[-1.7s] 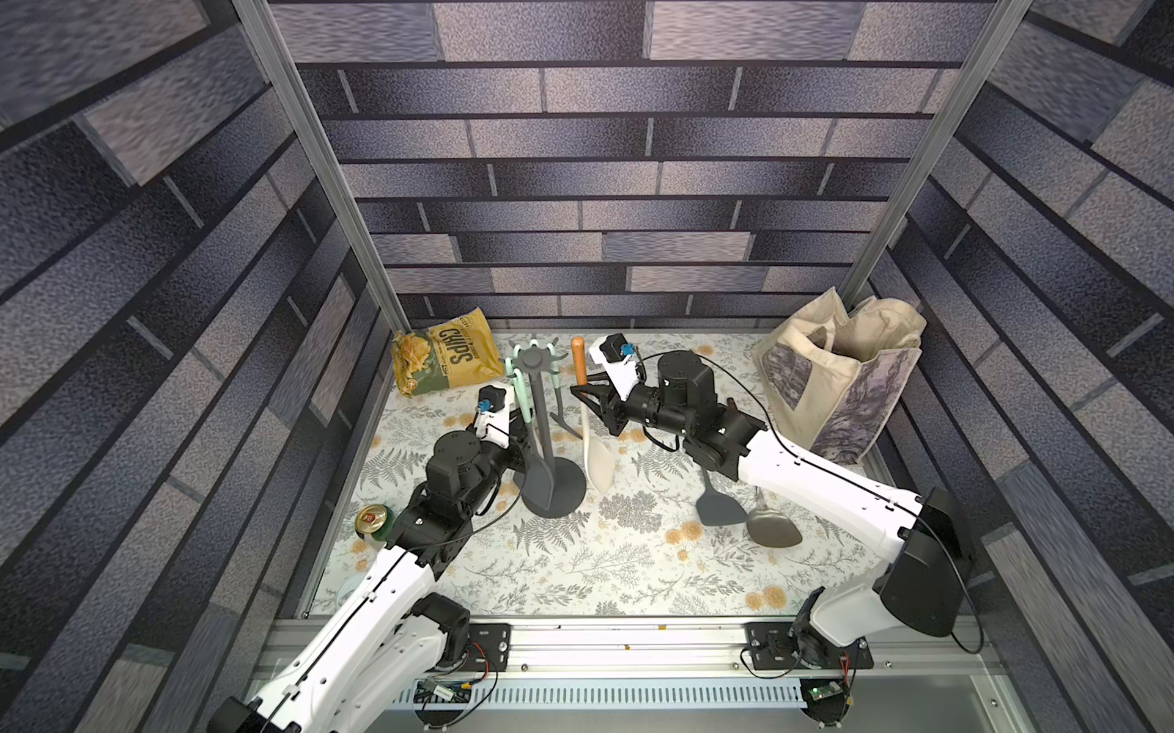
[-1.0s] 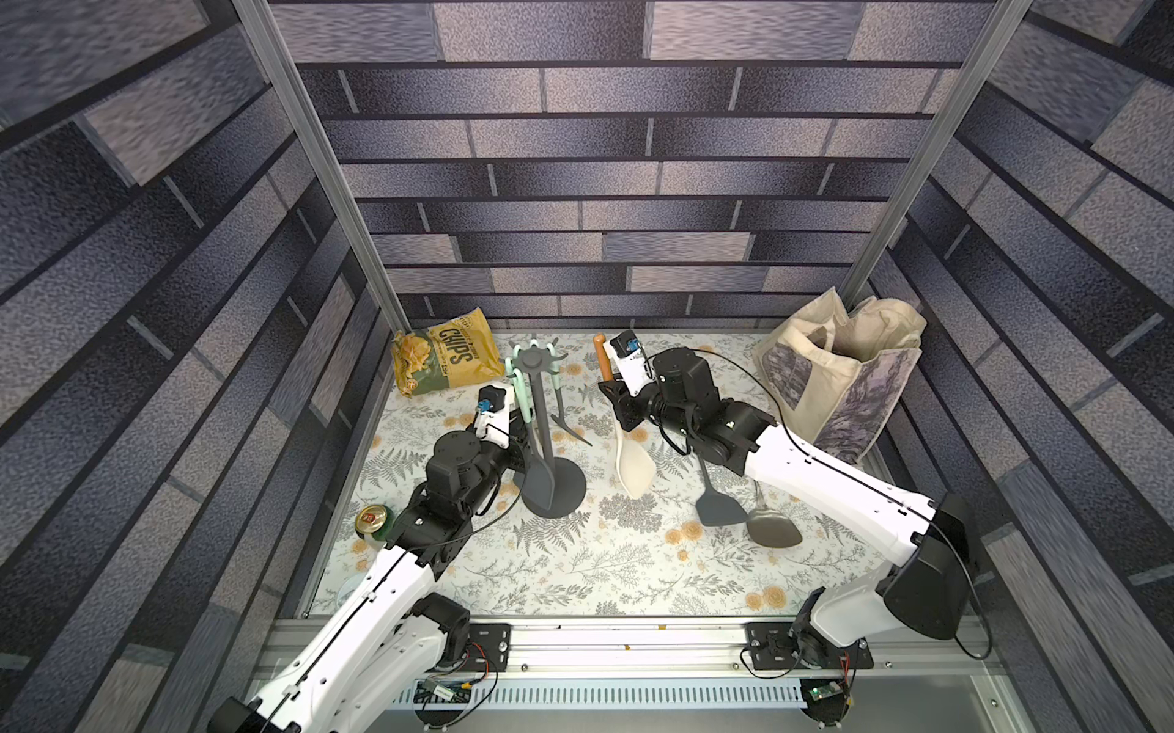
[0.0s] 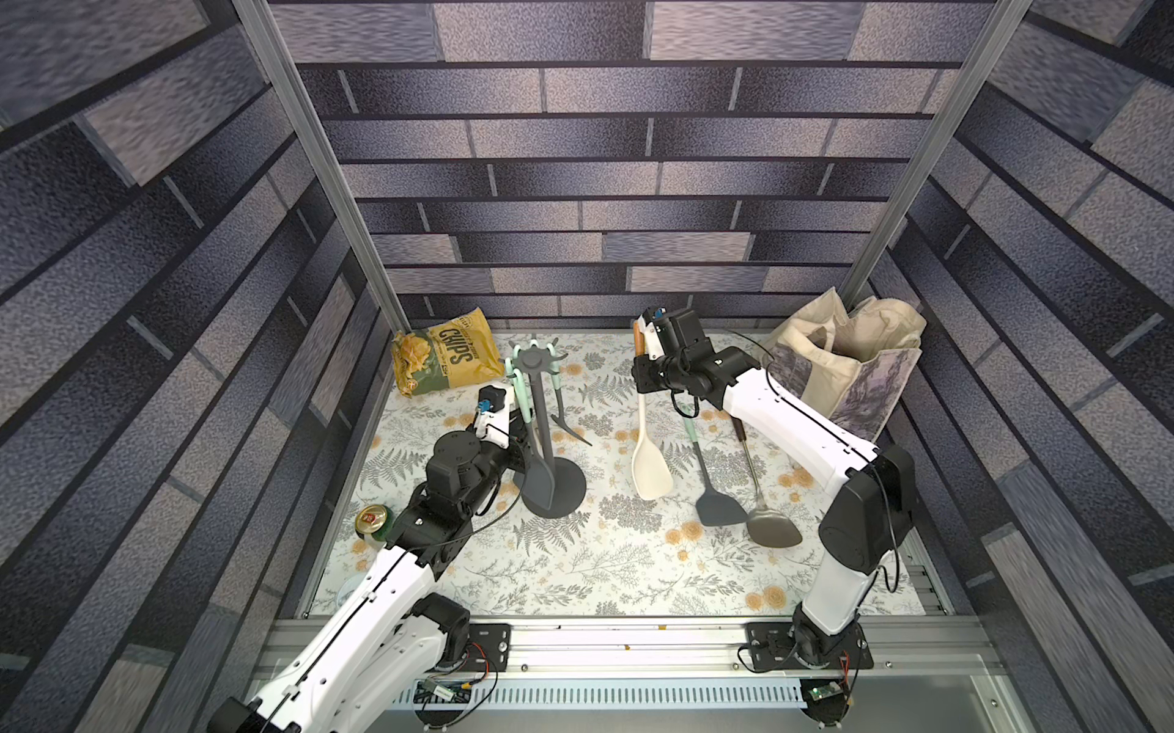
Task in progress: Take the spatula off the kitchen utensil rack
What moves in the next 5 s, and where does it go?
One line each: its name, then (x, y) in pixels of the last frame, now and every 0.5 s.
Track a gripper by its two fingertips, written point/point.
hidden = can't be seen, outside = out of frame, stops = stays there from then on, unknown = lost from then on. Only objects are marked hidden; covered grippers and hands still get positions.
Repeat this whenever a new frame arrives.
cream spatula with wooden handle: (648, 423) (652, 434) (656, 445) (660, 456) (666, 460) stops
robot's right gripper: (633, 372)/(640, 370) (641, 386)/(648, 385) (646, 390)/(653, 390) (650, 406)/(657, 406) (657, 413)/(664, 413) (659, 419)/(666, 419) (657, 419)/(669, 420) (655, 382)/(667, 382) (633, 369)/(642, 366) (617, 364)/(621, 359) (586, 371)/(591, 361)

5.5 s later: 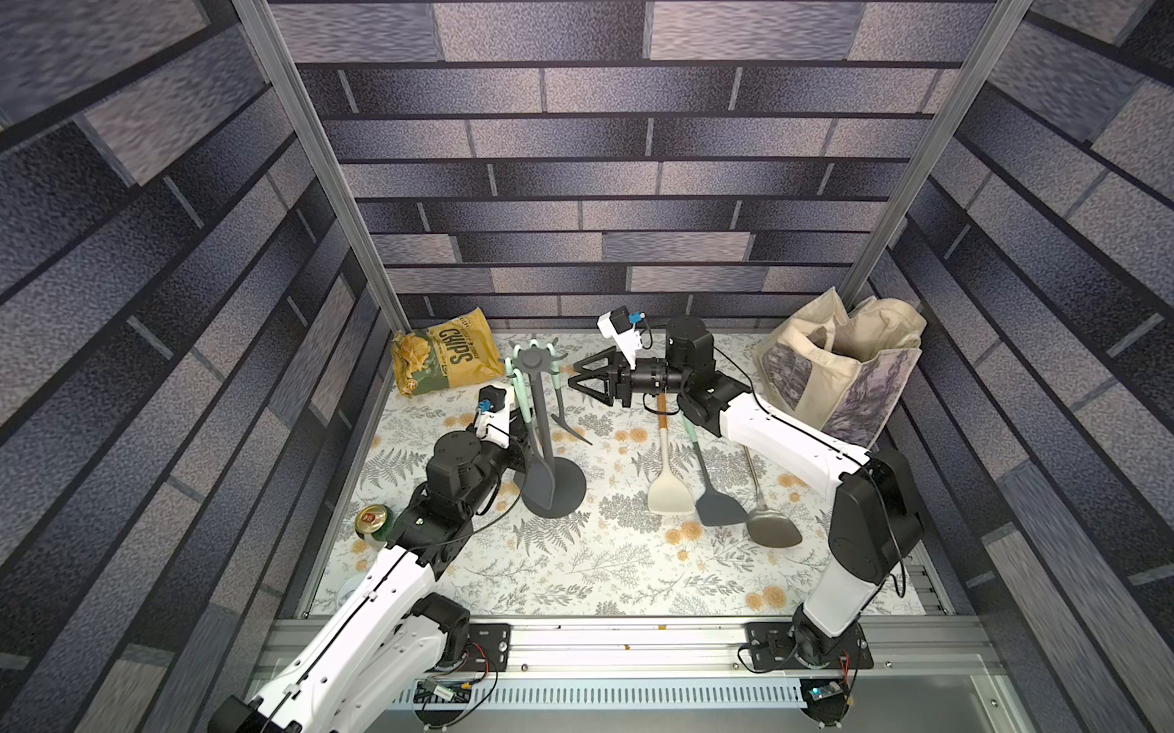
dark turner with mint handle: (563, 401) (563, 401) (563, 401) (563, 401) (568, 404) (579, 402) (592, 387) (602, 369) (608, 362) (610, 384) (610, 401)
robot's right gripper: (568, 383)/(573, 370) (556, 393)/(561, 378) (544, 400)/(548, 384) (545, 397)/(548, 389) (555, 394)/(556, 390) (565, 390)/(567, 387) (577, 374)/(580, 371) (592, 359)/(595, 357) (595, 341)/(599, 340) (601, 359)/(605, 358) (599, 375)/(603, 374)

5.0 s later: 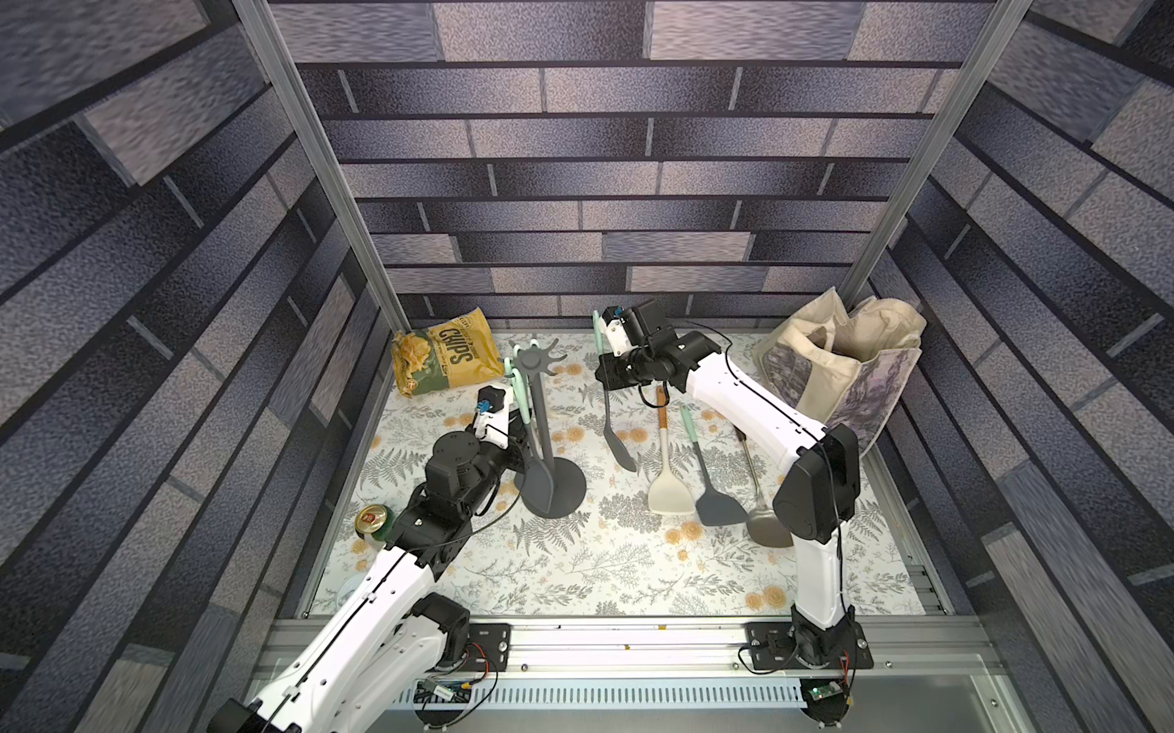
dark turner with mint handle: (609, 399) (618, 418) (627, 434) (631, 440) stops
robot's right gripper: (599, 374)/(602, 374) (610, 397)/(614, 397) (615, 408)/(618, 408) (625, 416)/(629, 416) (625, 414)/(632, 415) (625, 414)/(629, 415) (619, 413)/(629, 415) (615, 378)/(629, 377) (599, 385)/(609, 378) (575, 402)/(584, 390) (556, 398)/(564, 385)

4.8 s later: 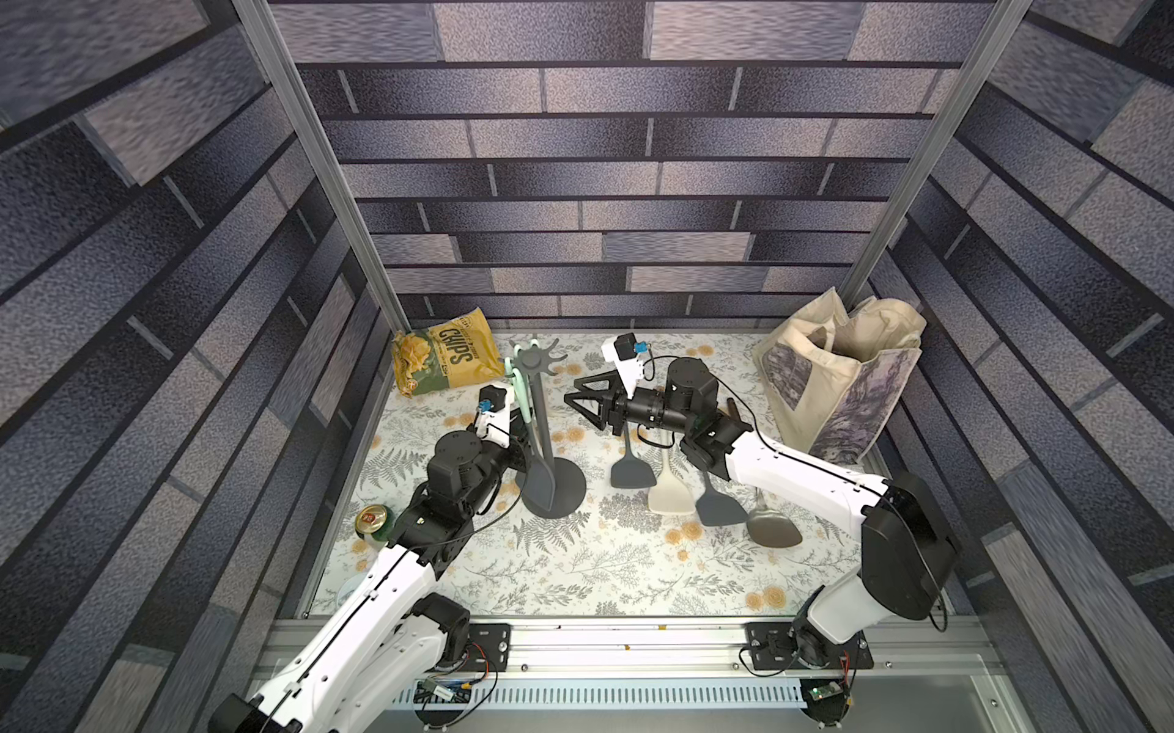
cream spatula with mint handle: (519, 423) (519, 423) (517, 424) (514, 425) (511, 425) (496, 422) (483, 420) (482, 421) (480, 421) (467, 429) (449, 445)
grey spatula with mint handle: (534, 449) (534, 449) (528, 454) (522, 459) (516, 464) (504, 463) (493, 461) stops
robot's left gripper: (527, 410)/(532, 412) (527, 410)/(532, 412) (527, 410)/(532, 411) (524, 411)/(529, 412) (513, 416)/(518, 418) (504, 417)/(510, 418) (482, 409)/(488, 409) (481, 412)/(486, 412) (479, 412)/(484, 412) (463, 415)/(470, 415) (444, 430)/(450, 428)
robot's right gripper: (563, 399)/(572, 386) (543, 401)/(551, 387) (531, 404)/(538, 391) (531, 404)/(535, 396) (533, 403)/(537, 395) (533, 403)/(537, 395) (534, 401)/(538, 393) (534, 405)/(542, 391) (542, 408)/(554, 388) (544, 414)/(556, 394) (540, 423)/(549, 406)

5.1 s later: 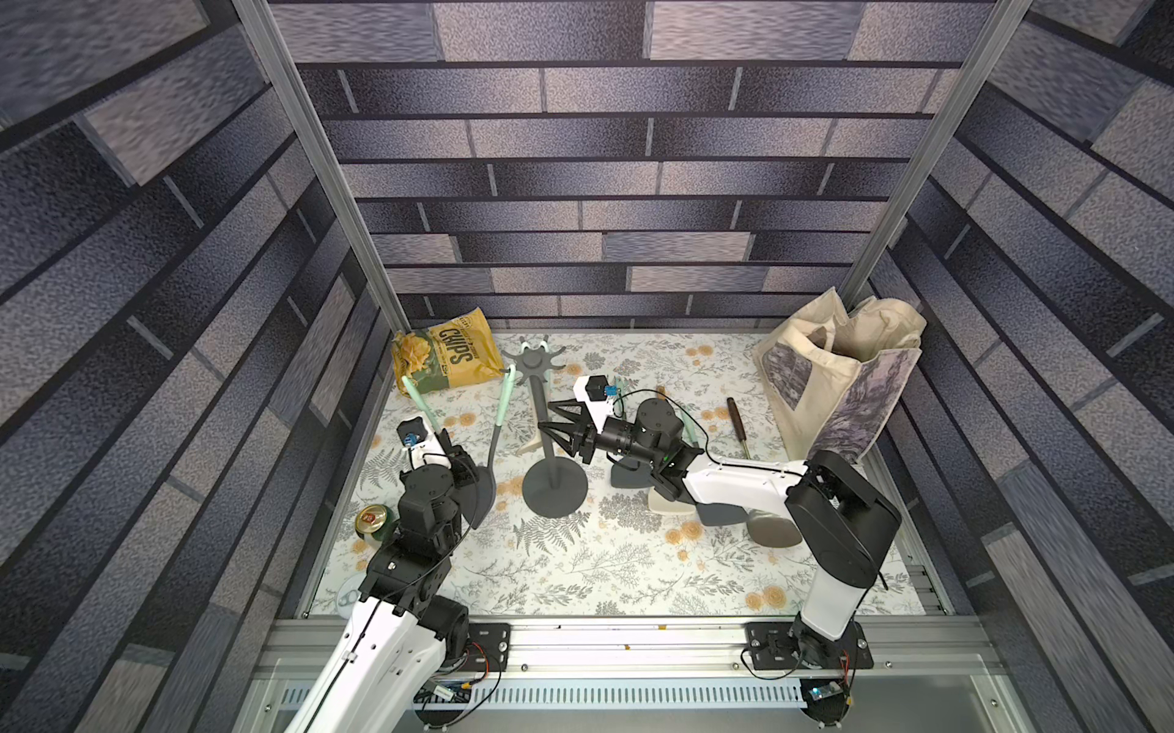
cream spatula with mint handle: (444, 449) (424, 456) (402, 466) (405, 423) (423, 415) (433, 423) hidden hidden hidden hidden (446, 460)
grey spatula with mint handle: (488, 458) (484, 454) (529, 440) (514, 445) stops
robot's left gripper: (438, 434)/(444, 433) (410, 446)/(415, 443) (393, 452)/(398, 449) (398, 412)/(403, 409) (416, 396)/(421, 395) (428, 413)/(432, 413) (438, 425)/(442, 425) (439, 437)/(444, 438) (431, 441)/(435, 442) (431, 443)/(435, 444) (427, 429)/(449, 430)

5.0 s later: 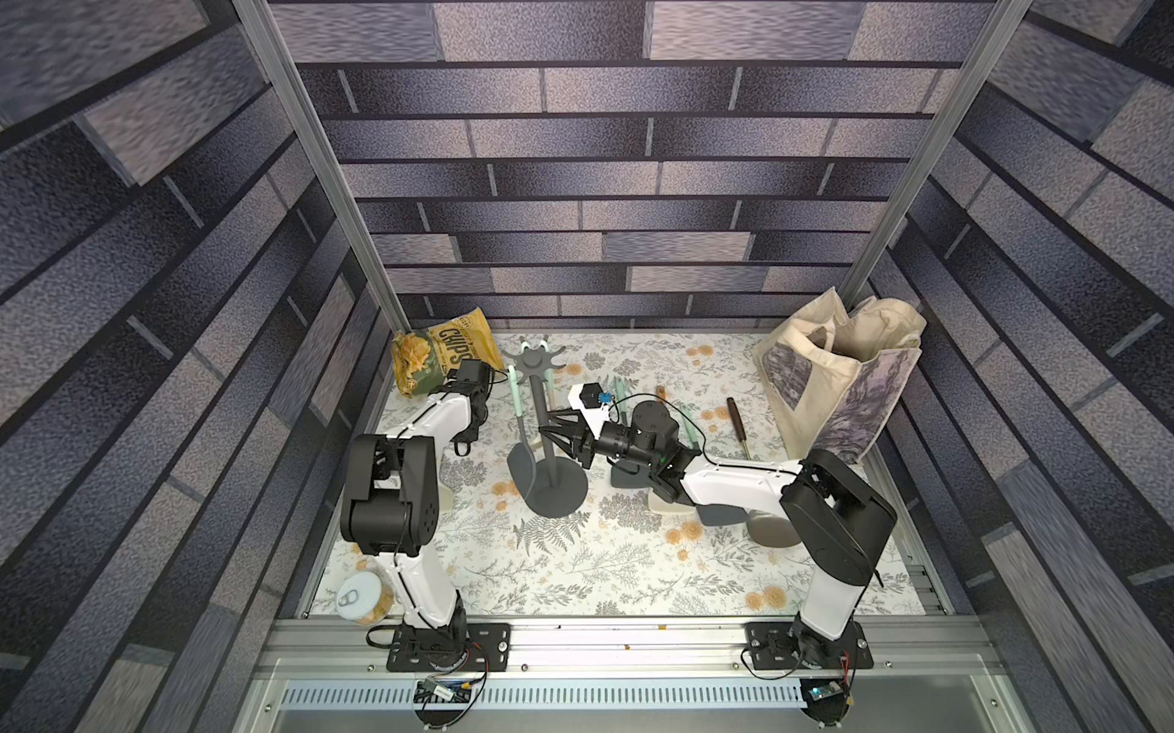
grey spatula with mint handle: (519, 440) (519, 440) (520, 436) (522, 436) (524, 437) (525, 431) (527, 432) (518, 434) (502, 433) (485, 426) (467, 416)
robot's left gripper: (427, 431)/(449, 433) (431, 416)/(457, 410) (452, 402)/(475, 397) (474, 398)/(493, 400) (507, 407)/(523, 414) (519, 402)/(531, 407) (528, 404)/(533, 406) (510, 399)/(516, 401) (498, 398)/(504, 400) (490, 397)/(497, 398) (460, 378)/(467, 377)

